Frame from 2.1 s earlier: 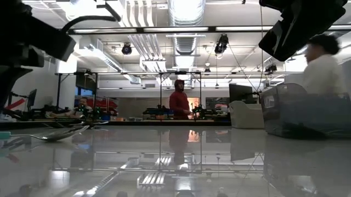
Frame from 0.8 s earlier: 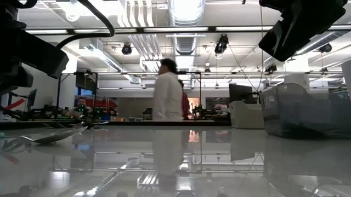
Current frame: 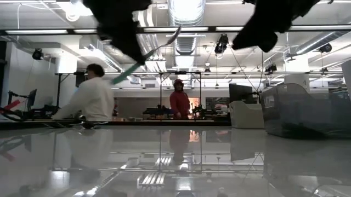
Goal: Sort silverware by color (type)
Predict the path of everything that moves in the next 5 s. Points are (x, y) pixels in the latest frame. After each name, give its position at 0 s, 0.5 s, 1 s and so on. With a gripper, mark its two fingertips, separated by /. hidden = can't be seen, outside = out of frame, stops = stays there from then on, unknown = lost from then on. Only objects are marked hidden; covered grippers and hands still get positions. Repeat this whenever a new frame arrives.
teal-handled fork: (146, 57) (186, 51) (195, 56) (197, 57) (197, 54) (199, 48) (199, 47) (202, 45) (204, 43) (208, 42) (229, 53)
robot's left gripper: (139, 65)/(139, 65) (188, 47)/(189, 46) (195, 60)/(196, 59) (198, 55)/(199, 55) (199, 51)/(201, 51) (201, 46)/(203, 45) (199, 46)/(200, 45) (200, 43)/(201, 42) (206, 36)/(208, 35) (208, 38)/(210, 37) (205, 44)/(212, 40)
robot's right gripper: (234, 43)/(233, 46) (208, 25)/(209, 29) (204, 41)/(206, 43) (201, 38)/(203, 41) (199, 35)/(202, 37) (200, 33)/(203, 35) (199, 26)/(201, 29) (207, 18)/(212, 25) (205, 25)/(211, 32) (203, 35)/(205, 36) (216, 34)/(216, 34)

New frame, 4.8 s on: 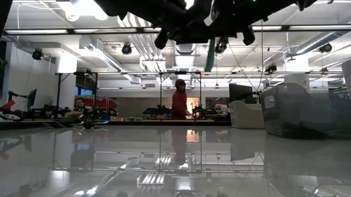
teal-handled fork: (211, 44) (255, 67) (267, 85) hidden hidden hidden hidden hidden hidden hidden hidden
silver spoon: (74, 126) (74, 126) (74, 126) (74, 126) (74, 126) (74, 126) (74, 126) (74, 126) (75, 126) (88, 119) (124, 89)
robot's left gripper: (207, 39)/(211, 37) (203, 49)/(211, 45) (203, 49)/(210, 46) (187, 66)/(193, 66) (118, 99)/(118, 104) (97, 109)/(99, 112) (85, 116)/(88, 118) (75, 125)/(77, 127) (81, 126)/(81, 126) (90, 120)/(90, 120) (139, 81)/(139, 81)
robot's right gripper: (205, 33)/(205, 34) (244, 53)/(245, 53) (256, 85)/(257, 84) (253, 86)/(256, 84) (245, 62)/(248, 63) (243, 69)/(245, 69) (240, 82)/(242, 81) (237, 82)/(239, 81) (237, 81)/(239, 81) (237, 81)/(239, 81) (229, 78)/(232, 78)

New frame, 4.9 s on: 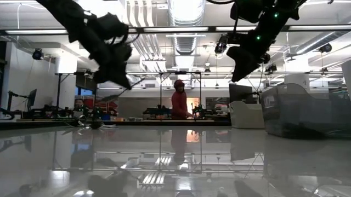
silver spoon: (120, 93) (143, 73) (167, 54) (179, 43) (179, 40) (181, 30) (183, 23) (185, 20) (185, 20) (185, 19) (190, 30)
robot's left gripper: (128, 91)/(128, 91) (164, 51)/(164, 51) (176, 30)/(176, 30) (188, 29)/(188, 29) (188, 26)/(188, 26) (189, 15)/(189, 15) outside outside outside outside (192, 4)/(192, 1)
robot's right gripper: (233, 79)/(235, 79) (203, 59)/(203, 62) (204, 39)/(204, 43) (200, 26)/(199, 31) (201, 15)/(199, 21) (204, 6)/(199, 19) outside/(195, 2) outside outside outside outside

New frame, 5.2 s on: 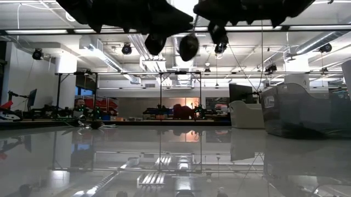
silver spoon: (192, 35) (261, 47) (314, 72) hidden hidden hidden hidden hidden hidden hidden hidden
silver spoon: (93, 125) (93, 125) (93, 125) (93, 125) (93, 125) (93, 125) (92, 125) (88, 125) (82, 125) (49, 124) (108, 93)
silver fork: (102, 126) (102, 126) (102, 126) (102, 126) (102, 126) (102, 126) (102, 126) (105, 126) (111, 126) (107, 126) (106, 126)
robot's left gripper: (191, 23)/(191, 18) (190, 32)/(190, 27) (189, 38)/(189, 34) (171, 76)/(172, 74) (141, 101)/(142, 102) (103, 117)/(106, 118) (88, 124)/(93, 125) (82, 130)/(87, 131) (83, 131)/(83, 131) (45, 128)/(45, 128) (106, 109)/(106, 109)
robot's right gripper: (193, 7)/(193, 7) (243, 30)/(243, 30) (295, 61)/(295, 61) (297, 76)/(297, 77) (260, 47)/(259, 54) (244, 45)/(243, 51) (244, 49)/(243, 54) (244, 48)/(243, 54) (244, 49)/(243, 54) (248, 52)/(246, 56) (236, 48)/(235, 52)

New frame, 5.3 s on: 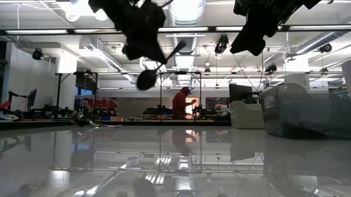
silver spoon: (157, 69) (179, 53) (191, 48) (193, 47) (194, 46) (216, 49) (251, 55) (289, 67) (326, 100) hidden hidden
robot's left gripper: (162, 66)/(162, 66) (184, 44)/(184, 44) (194, 38)/(194, 38) (193, 39)/(193, 39) (196, 35)/(196, 35) (195, 36)/(195, 36) (192, 43)/(193, 41) (176, 61)/(178, 61) (157, 75)/(158, 76) (155, 76)/(157, 77) (119, 93)/(121, 95)
robot's right gripper: (232, 45)/(231, 49) (209, 18)/(208, 23) (199, 25)/(201, 31) (198, 19)/(199, 26) (188, 21)/(189, 27) (190, 22)/(190, 22) (208, 34)/(208, 34) (272, 46)/(272, 46) (329, 84)/(329, 84) (289, 73)/(289, 73) (246, 63)/(246, 65)

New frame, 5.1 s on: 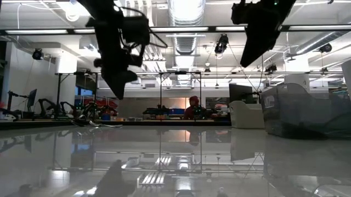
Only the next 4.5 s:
silver fork: (106, 126) (106, 126) (106, 126) (106, 126) (111, 126) (119, 125) (120, 126) stops
robot's left gripper: (118, 96)/(120, 98) (104, 118)/(105, 120) (106, 123)/(107, 124) (104, 127)/(106, 128) (109, 125)/(109, 125) (134, 113)/(134, 113) (128, 115)/(128, 115) (122, 123)/(124, 124) (120, 126)/(122, 127) (118, 132)/(119, 133)
robot's right gripper: (242, 64)/(243, 66) (241, 65)/(242, 67) (241, 65)/(242, 67) (241, 65)/(243, 67) (241, 65)/(243, 67) (241, 66)/(243, 68) (243, 71)/(245, 72) stops

